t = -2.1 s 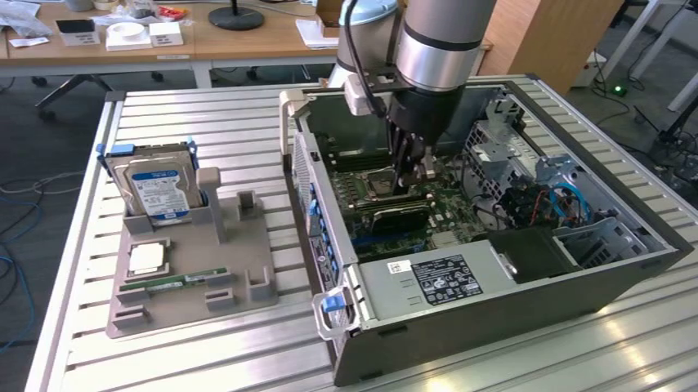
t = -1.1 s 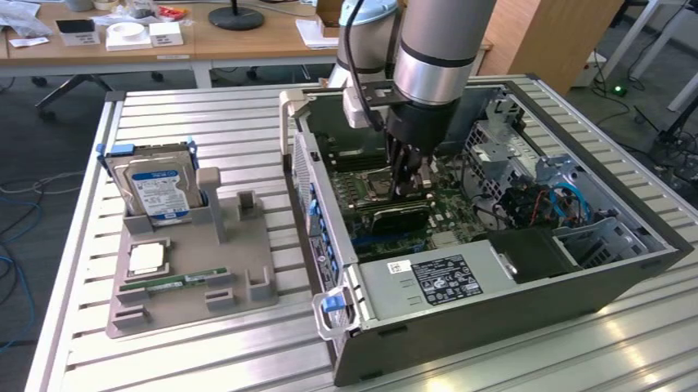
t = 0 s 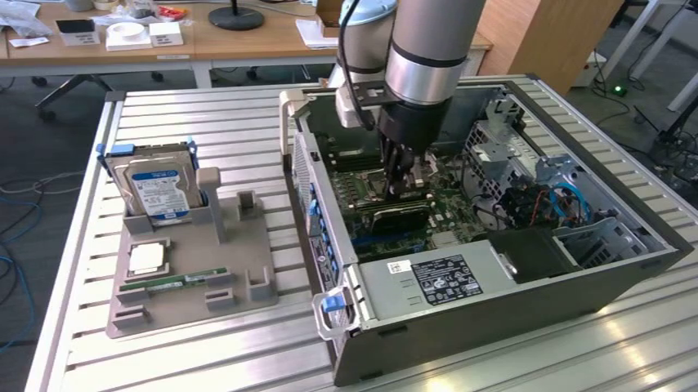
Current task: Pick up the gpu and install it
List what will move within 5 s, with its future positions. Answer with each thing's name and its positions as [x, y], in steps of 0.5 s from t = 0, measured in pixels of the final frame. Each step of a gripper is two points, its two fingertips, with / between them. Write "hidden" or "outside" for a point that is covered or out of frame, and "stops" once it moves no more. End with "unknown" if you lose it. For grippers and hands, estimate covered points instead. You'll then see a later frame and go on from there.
gripper: [391, 199]/[391, 199] [384, 202]/[384, 202] [383, 203]/[383, 204] [382, 205]/[382, 205] [380, 206]/[380, 206] [378, 208]/[378, 208] stops

